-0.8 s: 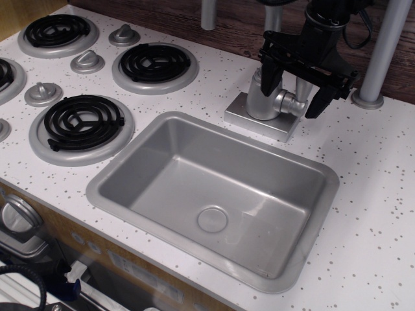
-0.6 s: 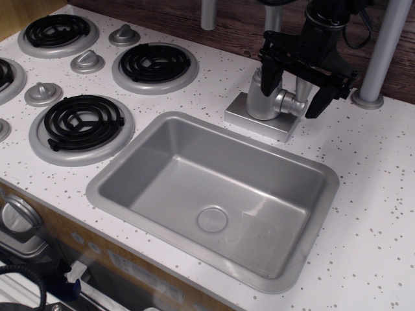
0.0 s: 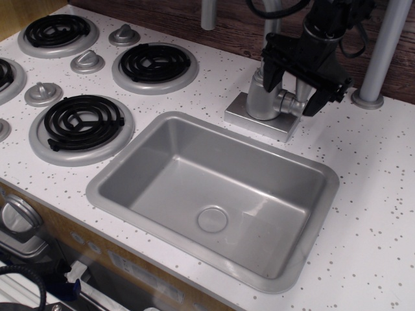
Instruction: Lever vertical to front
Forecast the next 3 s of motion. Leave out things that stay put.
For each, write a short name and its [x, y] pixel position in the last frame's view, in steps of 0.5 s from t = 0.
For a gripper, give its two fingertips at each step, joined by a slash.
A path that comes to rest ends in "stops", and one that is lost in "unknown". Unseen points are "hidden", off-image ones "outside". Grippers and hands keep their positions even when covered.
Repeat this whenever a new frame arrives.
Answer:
silver faucet lever: [302, 89] [302, 89] [302, 89] [295, 100] [290, 108] [289, 114] [287, 119]
black robot gripper: [268, 91]/[307, 115] [279, 84]/[315, 106] [289, 85]/[311, 98] [279, 103]/[301, 114] [272, 117]/[296, 126] [258, 128]/[290, 140] [243, 139]/[285, 154]

